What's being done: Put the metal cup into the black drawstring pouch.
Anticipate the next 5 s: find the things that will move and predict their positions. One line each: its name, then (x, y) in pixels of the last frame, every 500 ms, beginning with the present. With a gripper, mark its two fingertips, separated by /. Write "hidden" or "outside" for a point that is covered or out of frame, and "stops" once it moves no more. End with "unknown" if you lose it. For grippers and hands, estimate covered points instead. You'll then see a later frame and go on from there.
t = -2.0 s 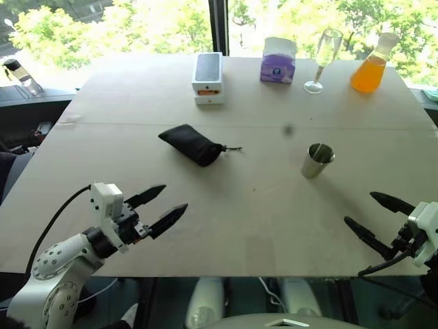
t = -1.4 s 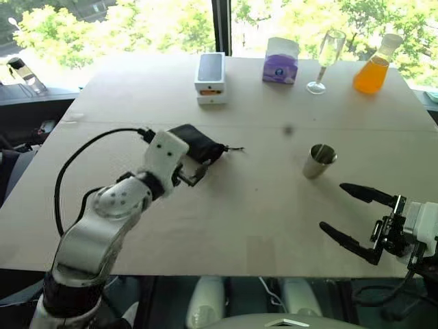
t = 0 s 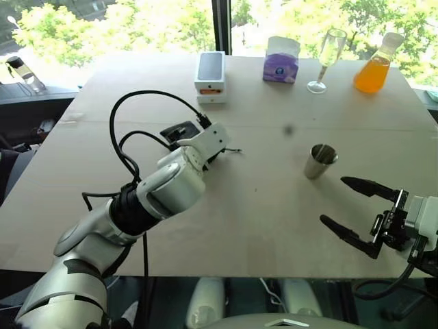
black drawstring pouch: (194, 143) (196, 143) (198, 143) (205, 145) (233, 155) (243, 156) (240, 149) (238, 146) stops
metal cup: (318, 161) (318, 161) (318, 161) (318, 161) (318, 161) (318, 161) (318, 161) (318, 161) (307, 158) (279, 151) (261, 155)
left gripper: (186, 133)/(209, 155) (193, 137)/(210, 153) (201, 142)/(211, 152) (212, 148)/(217, 154) (241, 158)/(244, 166) (253, 160)/(255, 167) (253, 152)/(255, 159) (252, 149)/(253, 156) (252, 150)/(254, 156) (253, 150)/(254, 156) (253, 154)/(254, 160)
right gripper: (341, 178)/(320, 216) (339, 178)/(318, 214) (339, 177)/(316, 211) (339, 171)/(314, 202) (332, 153)/(310, 182) (320, 147)/(305, 170) (316, 149)/(305, 164) (315, 150)/(307, 164) (304, 148)/(297, 162) (280, 143)/(272, 153) (266, 146)/(261, 151)

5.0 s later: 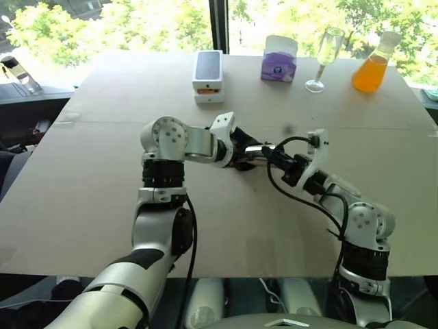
black drawstring pouch: (236, 147) (228, 147) (223, 141) (241, 132) (240, 123) (235, 120) (229, 123) (225, 119) (227, 117) (228, 115) (224, 127)
metal cup: (261, 155) (263, 156) (264, 151) (259, 154) (257, 147) (261, 143) (252, 141) (245, 137) (245, 136) (244, 135) hidden
left gripper: (253, 154)/(254, 160) (249, 154)/(250, 160) (247, 145)/(248, 151) (264, 139)/(266, 144) (263, 130)/(265, 134) (258, 125)/(260, 129) (252, 120)/(254, 124) (252, 113)/(254, 117) (255, 114)/(257, 118) (259, 116)/(260, 120) (251, 127)/(252, 132)
right gripper: (266, 146)/(261, 151) (264, 147)/(259, 153) (263, 143)/(259, 147) (256, 148)/(251, 154) (255, 140)/(250, 145) (261, 135)/(255, 139) (250, 134)/(245, 139) (244, 131)/(238, 137) (243, 130)/(237, 138) (242, 130)/(235, 138) (233, 138)/(226, 148)

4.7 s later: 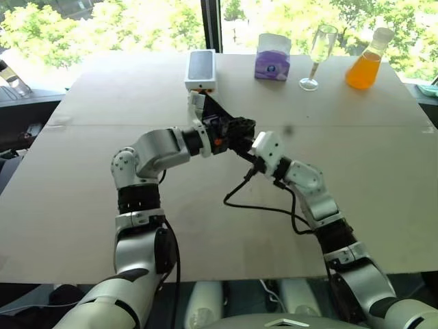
black drawstring pouch: (226, 121) (222, 131) (220, 136) (220, 130) (217, 127) (218, 132) (229, 150) (241, 166) (242, 168) (238, 170) (248, 175)
left gripper: (254, 121)/(255, 125) (249, 131)/(250, 136) (246, 138)/(248, 143) (248, 132)/(250, 136) (247, 127)/(249, 131) (246, 127)/(248, 132) (251, 138)/(252, 143) (255, 151)/(256, 156) (256, 155)/(257, 161) (253, 158)/(255, 163) (262, 166)/(263, 174)
right gripper: (237, 135)/(230, 145) (230, 140)/(224, 150) (227, 143)/(221, 151) (231, 138)/(225, 145) (226, 135)/(221, 143) (220, 137)/(214, 146) (229, 150)/(224, 161) (250, 158)/(245, 173) (261, 157)/(255, 175) (268, 164)/(261, 180) (274, 164)/(272, 168)

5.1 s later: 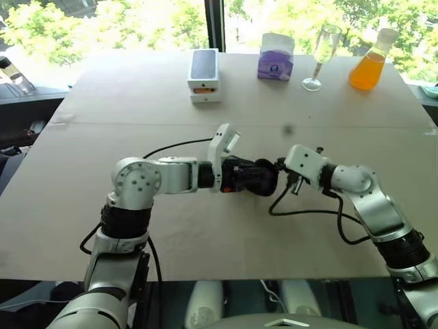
black drawstring pouch: (250, 176) (254, 175) (258, 175) (260, 174) stops
left gripper: (264, 168)/(266, 176) (272, 157)/(277, 167) (279, 147)/(288, 159) (284, 142)/(294, 155) (285, 143)/(296, 155) (286, 143)/(292, 150) (286, 144)/(289, 148) (285, 146)/(287, 151) (284, 148)/(287, 152) (284, 146)/(290, 151) (284, 141)/(295, 149)
right gripper: (275, 163)/(274, 167) (279, 154)/(278, 157) (284, 144)/(282, 148) (286, 139)/(285, 142) (286, 138)/(284, 142) (285, 139)/(284, 142) (284, 140)/(283, 143) (284, 141)/(282, 145) (284, 141)/(282, 144) (289, 137)/(287, 140) (296, 130)/(295, 133)

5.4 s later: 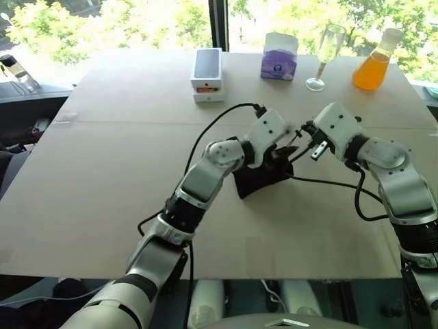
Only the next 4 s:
left gripper: (283, 137)/(299, 147) (294, 130)/(306, 140) (293, 134)/(300, 140) (286, 143)/(292, 149) (286, 151)/(292, 157) (283, 157)/(291, 167) (268, 152)/(286, 172) (218, 146)/(239, 162) (177, 154)/(201, 167)
right gripper: (302, 125)/(301, 128) (303, 125)/(301, 128) (305, 125)/(303, 127) (314, 120)/(314, 122) (326, 122)/(325, 125) (327, 145)/(323, 149) (334, 163)/(320, 175) (356, 174)/(334, 191) (374, 186)/(348, 206)

